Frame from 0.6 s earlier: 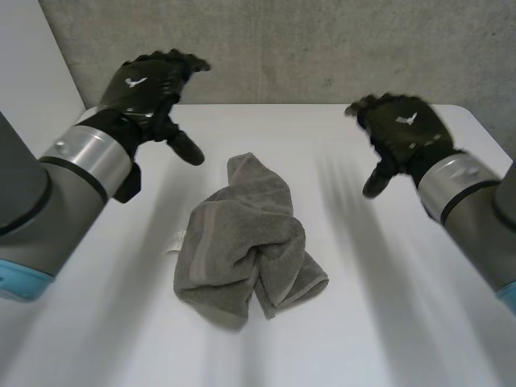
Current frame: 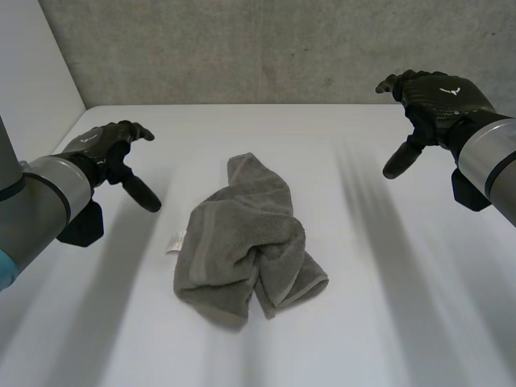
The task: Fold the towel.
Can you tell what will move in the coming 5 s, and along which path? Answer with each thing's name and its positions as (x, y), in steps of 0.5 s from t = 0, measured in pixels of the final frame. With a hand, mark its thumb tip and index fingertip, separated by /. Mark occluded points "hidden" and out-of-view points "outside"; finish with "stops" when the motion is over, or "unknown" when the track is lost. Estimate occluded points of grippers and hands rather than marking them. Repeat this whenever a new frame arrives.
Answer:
gray towel: (244, 238) (245, 238) (246, 238) (243, 234) (235, 224) (227, 213) (220, 208) (219, 203) (231, 164) (235, 60) (270, 187)
left hand: (156, 207)/(152, 138) (171, 214)/(175, 161) (185, 221)/(198, 184) (182, 217)/(199, 191) (154, 197)/(165, 176) (127, 176)/(131, 160) (101, 168)/(107, 152) (69, 164)/(77, 150) (70, 168)/(80, 157) outside (139, 198)/(147, 175)
right hand: (388, 174)/(377, 90) (357, 202)/(349, 139) (326, 231)/(321, 188) (309, 248)/(302, 214) (312, 251)/(299, 206) (315, 253)/(295, 198) (302, 243)/(299, 204) (328, 211)/(319, 196) (361, 150)/(342, 136) (381, 49)/(371, 29) (386, 226)/(367, 198)

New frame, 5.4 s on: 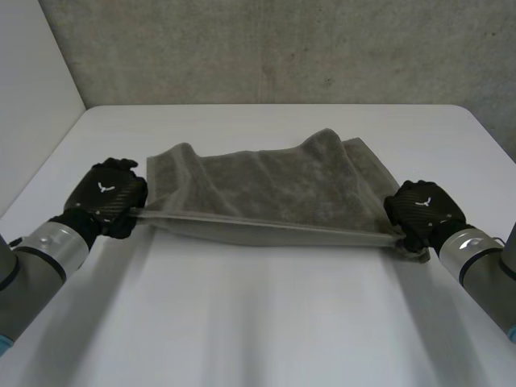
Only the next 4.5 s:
gray towel: (278, 193) (271, 193) (275, 189) (281, 190) (282, 212) (283, 227) (283, 231) (283, 235) stops
left hand: (135, 215)/(143, 202) (96, 198)/(104, 186) (82, 182)/(91, 171) (81, 172)/(90, 163) (109, 188)/(119, 173) (125, 200)/(134, 183) (123, 208)/(131, 192) (121, 214)/(130, 199) (124, 219)/(136, 189) (131, 223)/(147, 158)
right hand: (401, 244)/(391, 221) (402, 239)/(396, 215) (445, 185)/(437, 167) (478, 135)/(469, 123) (433, 153)/(423, 139) (412, 168)/(400, 154) (425, 180)/(413, 167) (432, 191)/(419, 179) (420, 199)/(403, 174) (434, 198)/(407, 135)

